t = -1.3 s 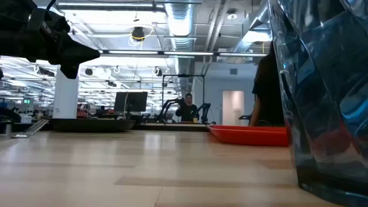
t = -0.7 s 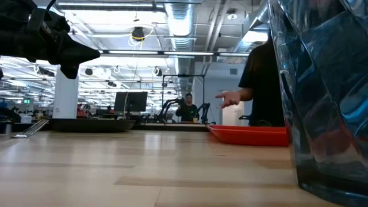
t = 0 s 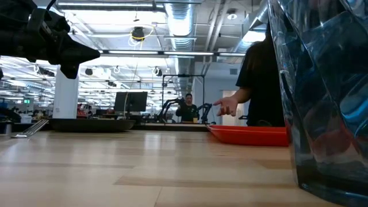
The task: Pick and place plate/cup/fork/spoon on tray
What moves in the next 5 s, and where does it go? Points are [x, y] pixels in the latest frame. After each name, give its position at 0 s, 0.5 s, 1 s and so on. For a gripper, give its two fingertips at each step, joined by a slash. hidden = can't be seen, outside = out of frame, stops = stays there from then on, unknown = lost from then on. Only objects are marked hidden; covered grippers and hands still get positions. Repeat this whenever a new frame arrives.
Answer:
red plastic tray: [276, 136] [276, 136] [276, 136] [276, 136] [276, 136] [276, 136] [276, 136] [273, 136] [268, 136] [257, 135] [239, 131]
robot's left gripper: [99, 56]/[99, 56] [102, 34]/[102, 34] [124, 36]/[124, 36] [171, 57]/[171, 57] [199, 87]/[199, 87] [208, 117]/[213, 114] [201, 127]/[210, 122] [206, 132]/[215, 127] [210, 137]/[215, 134] [202, 133]/[203, 132] [188, 120]/[189, 119]

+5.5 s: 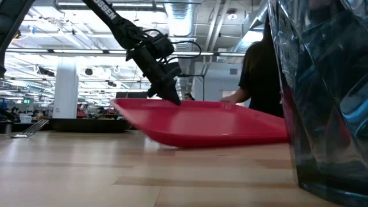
red plastic tray: [216, 124] [205, 125] [197, 127] [193, 130] [191, 131] [187, 133] [185, 135] [183, 136] [188, 136] [187, 138] [185, 139]
robot's left gripper: [179, 105]/[179, 105] [189, 104]/[189, 104] [195, 112]/[195, 112] [194, 115]/[194, 115] [193, 118]/[193, 118] [191, 122]/[191, 122] [192, 123]/[192, 123] [191, 124]/[191, 124] [187, 125]/[188, 125] [187, 125]/[187, 126] [188, 122]/[188, 124]

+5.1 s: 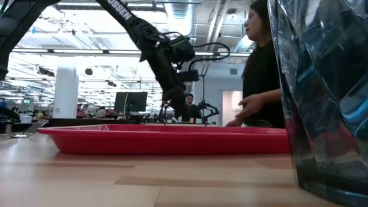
red plastic tray: [185, 139] [185, 139] [185, 139] [187, 139] [190, 139] [192, 138] [193, 138] [192, 138] [189, 138] [186, 138] [186, 138]
robot's left gripper: [189, 117]/[189, 118] [171, 89]/[171, 89] [129, 109]/[129, 109] [122, 134]/[122, 134] [132, 131]/[132, 131] [142, 125]/[142, 125] [151, 120]/[151, 120] [158, 85]/[158, 85] [125, 87]/[125, 87] [100, 97]/[100, 97] [105, 90]/[105, 90]
robot's right gripper: [284, 86]/[283, 87] [284, 86]/[283, 87] [283, 82]/[282, 83] [280, 71]/[279, 71] [279, 72]/[279, 72] [282, 82]/[282, 83] [291, 106]/[291, 106] [301, 125]/[307, 129] [298, 137]/[305, 141] [291, 132]/[301, 138] [293, 141]/[300, 144]

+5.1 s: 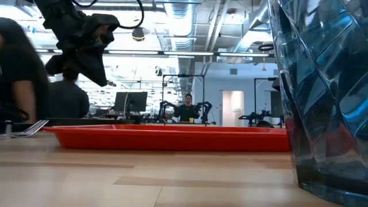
red plastic tray: [187, 138] [189, 138] [201, 137] [199, 137] [197, 137] stops
robot's left gripper: [105, 86]/[105, 86] [103, 78]/[103, 78] [103, 78]/[103, 78] [104, 78]/[104, 78] [104, 77]/[104, 77] [103, 78]/[103, 78] [103, 78]/[103, 78] [104, 78]/[104, 78] [109, 74]/[109, 74] [99, 84]/[99, 84] [68, 95]/[68, 95]
robot's right gripper: [295, 141]/[300, 144] [303, 145]/[308, 147] [308, 143]/[314, 145] [302, 141]/[307, 143] [304, 141]/[309, 143] [299, 139]/[304, 142] [296, 138]/[302, 140] [294, 137]/[303, 141] [288, 120]/[299, 126] [274, 96]/[274, 98] [273, 97]/[273, 98]

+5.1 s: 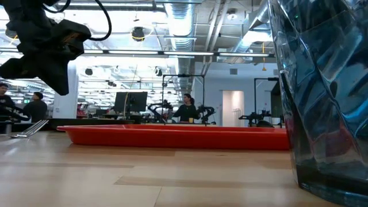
metal spoon: hidden hidden hidden hidden hidden hidden hidden hidden hidden [217, 55] [160, 42]
robot's left gripper: [65, 95]/[65, 95] [53, 97]/[56, 96] [51, 96]/[53, 95] [86, 89]/[86, 89] [97, 89]/[97, 89] [97, 89]/[97, 89] [99, 89]/[99, 89] [101, 76]/[101, 76] [111, 51]/[111, 51] [137, 32]/[138, 27] [147, 30]/[151, 16]
robot's right gripper: [273, 97]/[273, 98] [273, 97]/[273, 98] [276, 95]/[276, 96] outside outside outside outside outside outside [205, 56]/[206, 57] [159, 38]/[160, 38]

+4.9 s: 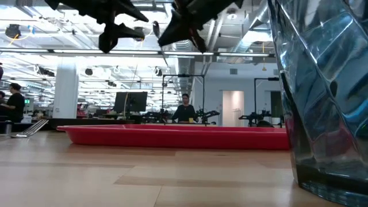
metal spoon: [160, 43] [160, 39] [160, 38] [161, 38] [161, 40] [158, 43] [149, 46] [135, 73] [120, 105] [121, 116] [122, 123]
robot's left gripper: [145, 36]/[148, 22] [148, 31]/[154, 18] [150, 32]/[156, 19] [150, 30]/[158, 14] [157, 34]/[163, 22] [158, 33]/[158, 32] [153, 38]/[153, 38] [151, 63]/[151, 63] [145, 94]/[145, 94] [143, 108]/[143, 108] [142, 117]/[142, 117]
robot's right gripper: [160, 42]/[160, 42] [159, 37]/[159, 38] [161, 40]/[161, 41] [161, 40]/[161, 41] [161, 41]/[162, 41] [161, 39]/[162, 42] [176, 30]/[183, 39] [208, 46]/[208, 47] [210, 49]/[211, 49] [210, 48]/[210, 49] [209, 47]/[209, 47]

